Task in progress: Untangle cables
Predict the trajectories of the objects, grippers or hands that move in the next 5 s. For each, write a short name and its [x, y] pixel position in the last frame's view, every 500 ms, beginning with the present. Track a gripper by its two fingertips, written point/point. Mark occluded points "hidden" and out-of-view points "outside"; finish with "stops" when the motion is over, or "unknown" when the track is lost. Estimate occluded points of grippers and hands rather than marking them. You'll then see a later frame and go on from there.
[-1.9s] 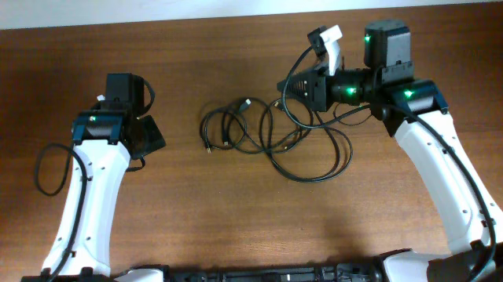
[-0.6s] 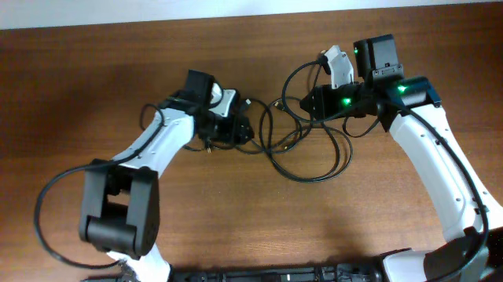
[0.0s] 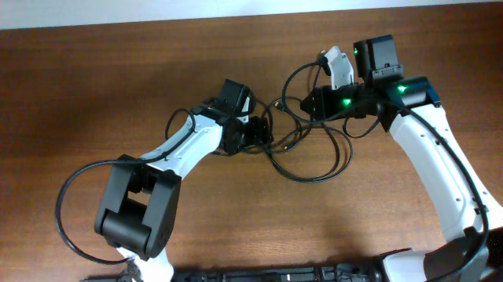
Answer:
thin black USB cable: [239, 125] [243, 124] [247, 123] [252, 120] [255, 114] [259, 108] [272, 111] [290, 119] [282, 116] [243, 111] [229, 113]
robot's left gripper: [248, 146]/[272, 139] [249, 144]/[273, 137] [255, 146]/[271, 142] [259, 137]/[267, 135] [260, 125]/[262, 124] [260, 105]/[261, 105] [270, 110]/[271, 110] [285, 114]/[286, 114] [275, 111]/[275, 111] [194, 104]/[194, 104] [188, 107]/[188, 107]
robot's right gripper: [302, 106]/[311, 104] [302, 107]/[311, 105] [302, 107]/[311, 105] [303, 109]/[312, 108] [303, 109]/[312, 108] [303, 109]/[313, 107] [287, 102]/[298, 100] [289, 99]/[294, 98] [296, 97]/[296, 97] [335, 105]/[335, 105] [347, 100]/[356, 101]

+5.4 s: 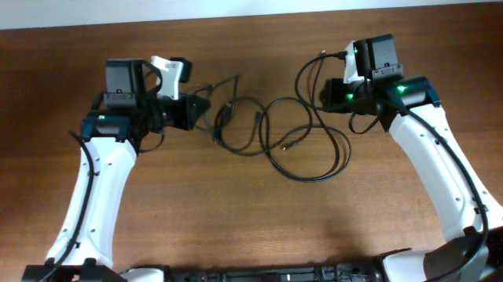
thin black USB cable: [228, 111] [260, 131] [264, 129] [265, 129] [265, 129] [263, 128] [264, 131] [266, 135] [291, 123] [386, 70] [424, 91]
robot's left gripper: [209, 104]/[209, 104] [253, 121]/[253, 121] [252, 117]/[252, 117] [251, 117]/[251, 117] [251, 119]/[251, 119] [249, 119]/[249, 119] [254, 121]/[254, 121] [254, 120]/[258, 126] [237, 111]/[251, 127] [217, 107]/[236, 121] [216, 107]/[235, 121]
robot's right gripper: [319, 96]/[337, 96] [291, 94]/[307, 98] [281, 101]/[301, 109] [277, 99]/[304, 123] [277, 94]/[283, 104] [290, 95]/[292, 97] [276, 99]/[283, 106] [281, 101]/[281, 101] [288, 103]/[288, 103] [412, 26]/[413, 26] outside

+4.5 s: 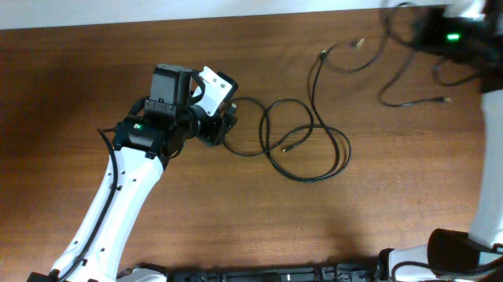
thin black USB cable: [393, 67] [426, 93] [448, 109] [456, 120] [465, 128] [467, 131] [465, 130] [459, 128] [437, 123] [430, 126] [430, 127]
robot's right gripper: [425, 26]/[425, 26] outside [485, 77]/[486, 77] [470, 70]/outside [469, 72]/outside [469, 74]/[501, 99] [458, 67]/[480, 83] [447, 79]/[460, 88] [421, 55]/[421, 55] [458, 100]/[473, 122] [416, 62]/[417, 63]

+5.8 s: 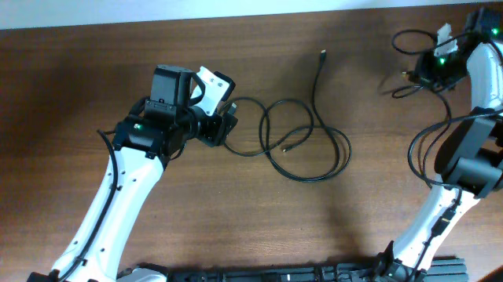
robot's left gripper: [215, 110]/[236, 122] [215, 110]/[236, 122] [214, 109]/[237, 122] [215, 110]/[235, 122] [211, 112]/[222, 118] [201, 114]/[207, 116] stops
robot's right gripper: [410, 79]/[410, 79] [439, 130]/[440, 131] [412, 114]/[418, 120] [412, 81]/[422, 87] [379, 116]/[391, 119] [330, 108]/[360, 107] [332, 131]/[361, 131] [337, 144]/[350, 143] [342, 149]/[342, 149] [337, 115]/[338, 115] [334, 119]/[334, 119]

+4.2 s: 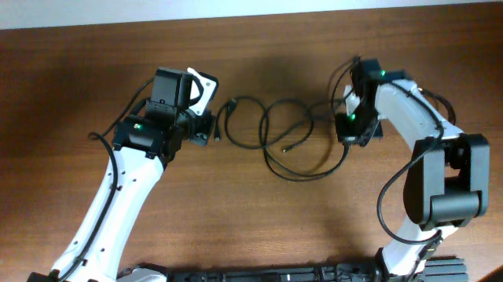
thick black cable with large plugs: [281, 135] [278, 132] [277, 130] [278, 135] [278, 135] [278, 135] [278, 135] [278, 133] [278, 123] [277, 111] [287, 43]
black cable with small gold plugs: [310, 128] [308, 127] [307, 126] [307, 128] [307, 128] [308, 128] [308, 128] [308, 127] [307, 125] [307, 122] [316, 106]
robot's right gripper: [345, 144]/[345, 144] [334, 118]/[335, 118] [333, 119]/[336, 120] [335, 120]/[341, 121] [340, 137]/[353, 136] [336, 141]/[346, 141] [339, 143]/[342, 143] [339, 140]/[342, 140] [341, 131]/[341, 131] [300, 97]/[300, 97] outside

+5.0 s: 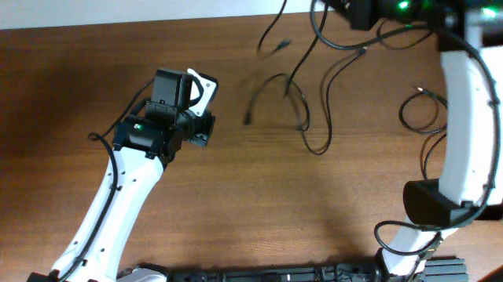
thick black cable with large plugs: [287, 43] [314, 43] [377, 35] [446, 75] [456, 98] [456, 127] [456, 135] [456, 137] [459, 137] stops
black cable with small gold plugs: [316, 106] [359, 125] stops
robot's right gripper: outside outside outside outside outside [490, 106]/[491, 106] [472, 102]/outside [426, 88]/[461, 108] [351, 98]/[382, 103] [350, 98]/[377, 112] [353, 95]/[371, 111]

